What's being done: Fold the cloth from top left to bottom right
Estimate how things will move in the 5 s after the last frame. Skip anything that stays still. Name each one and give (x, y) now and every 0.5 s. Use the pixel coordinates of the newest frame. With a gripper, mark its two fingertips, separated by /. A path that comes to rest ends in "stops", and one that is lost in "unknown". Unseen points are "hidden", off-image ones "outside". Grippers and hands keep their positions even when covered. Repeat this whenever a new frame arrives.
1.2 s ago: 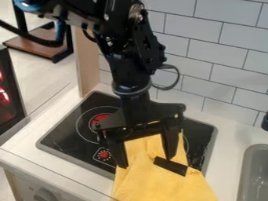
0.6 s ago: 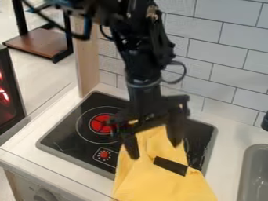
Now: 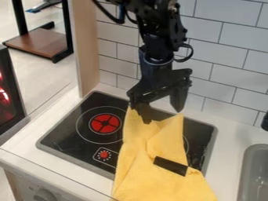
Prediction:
yellow cloth: (159, 169) (159, 169) (159, 169) (159, 168) (160, 165) (160, 162) (160, 168) (161, 176) (164, 183) (166, 185) (170, 185)
black robot gripper: (147, 123)/(178, 112) (140, 122)/(167, 111) (132, 120)/(155, 110) (128, 118)/(146, 108) (135, 110)/(148, 104) (142, 103)/(150, 100) (138, 121)/(147, 118) (131, 149)/(143, 145) (125, 187)/(139, 183) (123, 199)/(142, 198) (122, 199)/(151, 198)

